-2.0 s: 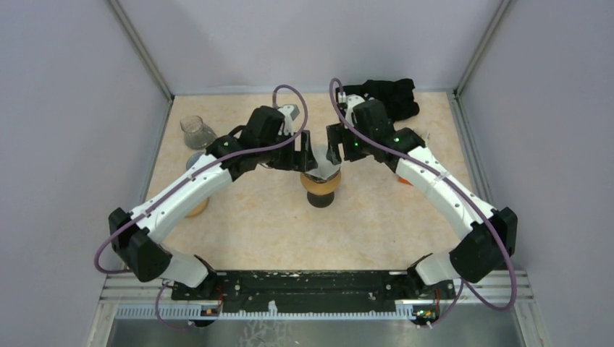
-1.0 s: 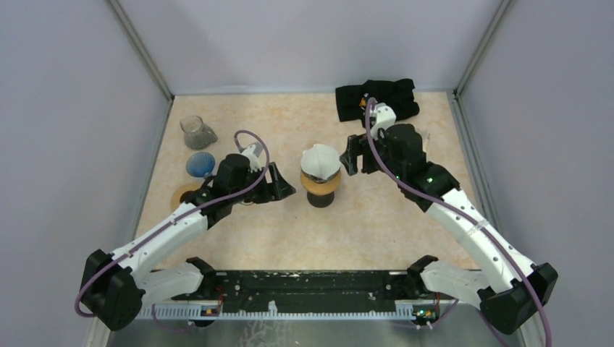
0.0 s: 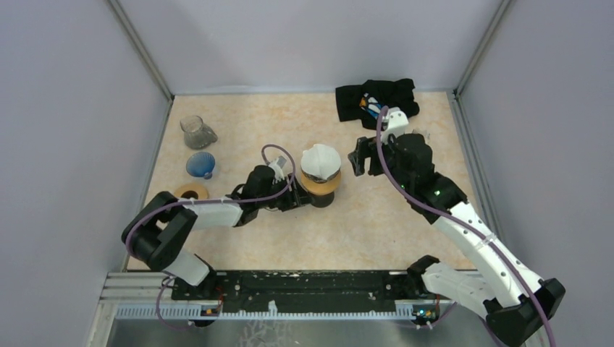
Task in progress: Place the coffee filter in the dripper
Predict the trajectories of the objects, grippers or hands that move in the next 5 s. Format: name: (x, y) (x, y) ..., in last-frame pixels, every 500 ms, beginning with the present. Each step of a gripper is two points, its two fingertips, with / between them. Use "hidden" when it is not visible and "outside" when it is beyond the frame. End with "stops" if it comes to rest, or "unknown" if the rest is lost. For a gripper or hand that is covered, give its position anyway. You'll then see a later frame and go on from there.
wood-collared carafe with white paper filter: (320, 175) (321, 174) (334, 158) (342, 143) stops
robot's left gripper: (306, 203)/(315, 200) (313, 204)/(321, 200) (325, 188)/(332, 184) (327, 171)/(335, 168) (313, 172)/(324, 169) (281, 158)/(298, 154) (225, 152)/(245, 143) (199, 141)/(220, 129) (200, 138)/(218, 127) (202, 140)/(216, 132) (206, 139)/(211, 136)
robot's right gripper: (350, 154)/(374, 148) (357, 151)/(381, 145) (361, 150)/(386, 144) (364, 150)/(390, 144) (366, 151)/(393, 145) (374, 154)/(403, 148) (376, 165)/(408, 159) (380, 165)/(412, 161) (383, 166)/(415, 162) stops

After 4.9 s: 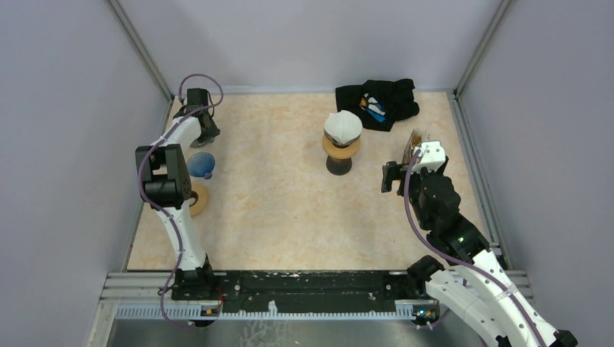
glass pitcher: (198, 132) (211, 131) (240, 148) (272, 170) (297, 193) (298, 202) stops
robot's left gripper: (205, 139)/(212, 136) (215, 141)/(219, 140) (247, 155)/(250, 154) (276, 179)/(280, 179) (290, 207)/(294, 208) (287, 220)/(293, 221) (280, 217)/(298, 220) (260, 196)/(286, 195) (225, 184)/(249, 174) (194, 201)/(210, 181) (181, 217)/(191, 195)

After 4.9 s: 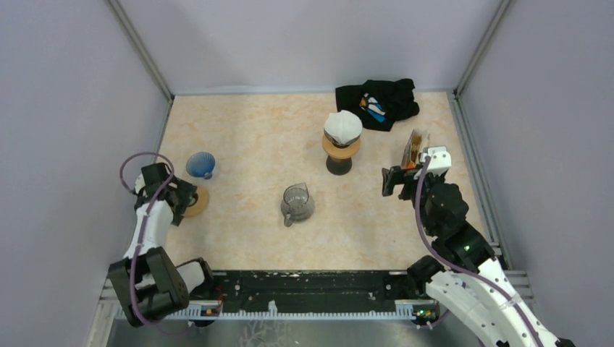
wooden ring holder: (190, 199) (190, 199) (191, 200) (199, 202) (216, 200) (235, 197) (257, 195) (278, 192) (295, 193) stops
robot's left gripper: (182, 215)/(192, 193) (180, 221)/(188, 203) (180, 216)/(185, 205) (186, 220)/(192, 210) (202, 217)/(209, 207) (221, 207)/(230, 199) (245, 193)/(255, 189) (265, 193)/(277, 191) (277, 194)/(289, 193) stops

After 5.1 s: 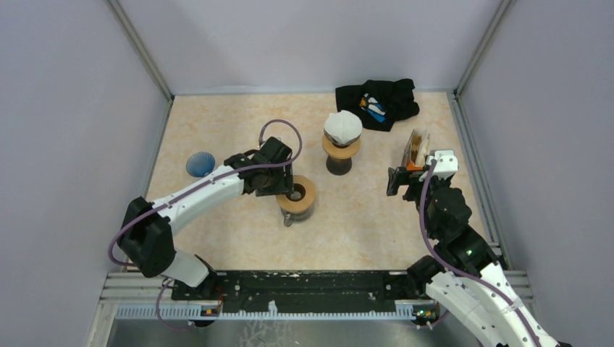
blue cone dripper: (201, 165) (201, 165) (201, 165) (201, 165) (201, 165) (200, 165) (198, 163) (219, 159) (244, 160) (270, 167) (291, 178)
robot's left gripper: (272, 193)/(292, 191) (251, 179)/(275, 174) (204, 179)/(225, 164) (185, 182)/(196, 166) (190, 178)/(194, 168) (195, 179)/(197, 174) (196, 173)/(196, 173) (212, 165)/(212, 165) (239, 166)/(239, 166) (263, 171)/(263, 171) (284, 180)/(284, 180)
robot's right gripper: (391, 167)/(424, 165) (391, 167)/(424, 165) (390, 168)/(423, 166) (390, 168)/(422, 166) (389, 168)/(422, 166) (389, 168)/(422, 166) (388, 168)/(421, 166) (382, 170)/(414, 166) (372, 169)/(403, 164) (353, 176)/(379, 167) (345, 180)/(369, 170)

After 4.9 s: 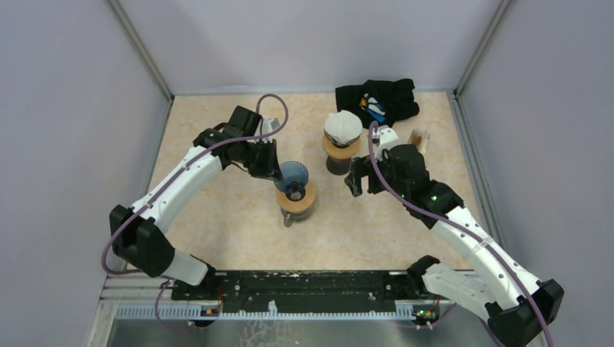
robot's right gripper: (346, 179)/(370, 170) (340, 184)/(363, 174) (330, 183)/(351, 174) (318, 177)/(336, 171) (313, 180)/(325, 176) (310, 181)/(319, 179) (306, 175)/(315, 173) (305, 181)/(309, 180) stops

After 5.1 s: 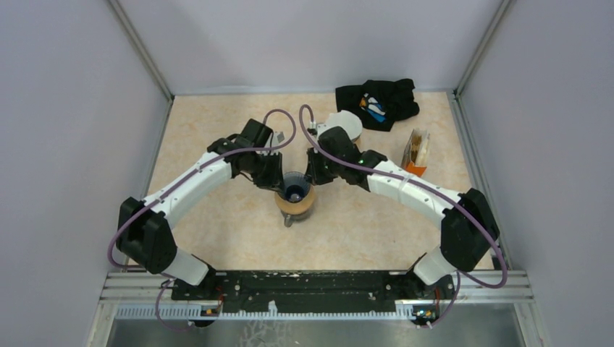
robot's left gripper: (283, 191)/(286, 191) (273, 184)/(286, 184) (249, 163)/(273, 162) (230, 148)/(259, 149) (222, 154)/(250, 154) (218, 151)/(246, 151) (216, 151)/(244, 151) (216, 152)/(245, 152) (217, 153)/(245, 152) (220, 152)/(248, 153) (233, 152)/(259, 157)
robot's right gripper: (305, 180)/(305, 179) (304, 176)/(313, 174) (326, 158)/(346, 153) (371, 138)/(399, 137) (408, 137)/(431, 142) (418, 133)/(432, 138) (423, 138)/(429, 141) (424, 143)/(425, 143) (426, 144)/(427, 144) (417, 134)/(418, 134) (402, 127)/(402, 127)

